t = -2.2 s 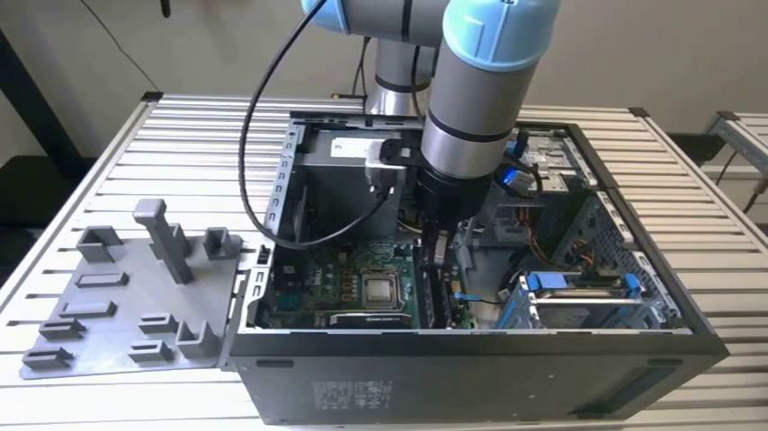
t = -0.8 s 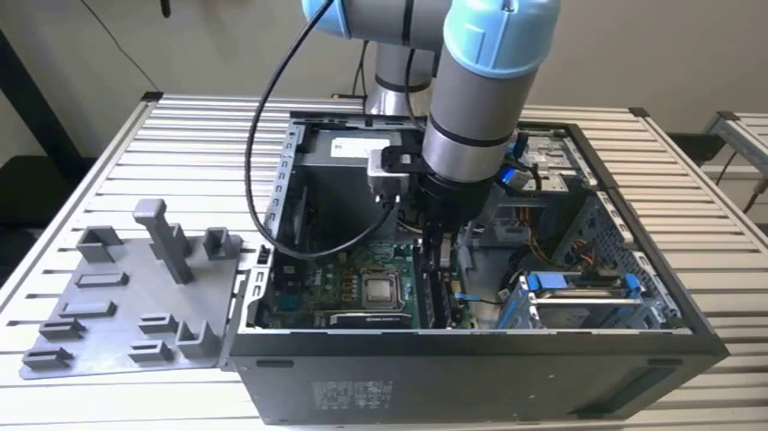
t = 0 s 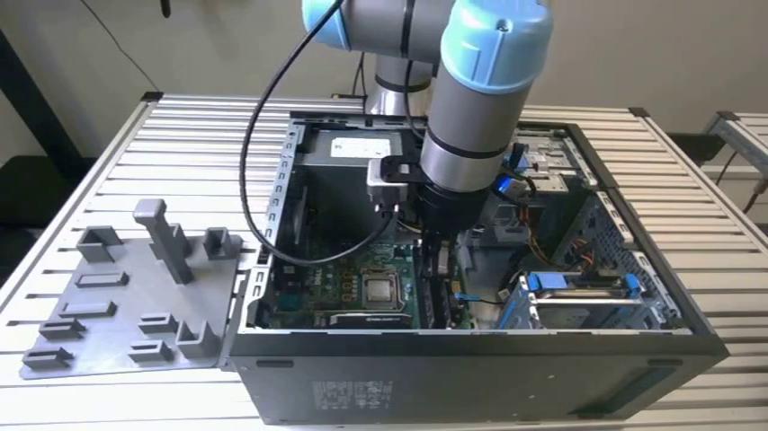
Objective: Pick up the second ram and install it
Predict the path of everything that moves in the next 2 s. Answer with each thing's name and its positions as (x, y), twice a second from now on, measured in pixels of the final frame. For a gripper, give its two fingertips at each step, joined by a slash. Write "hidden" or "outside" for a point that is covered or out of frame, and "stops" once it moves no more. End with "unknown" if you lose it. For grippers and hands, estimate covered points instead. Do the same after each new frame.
gripper: (428, 273)/(428, 274) (428, 274)/(428, 275) (429, 269)/(429, 269) (430, 262)/(430, 263) (431, 258)/(431, 258)

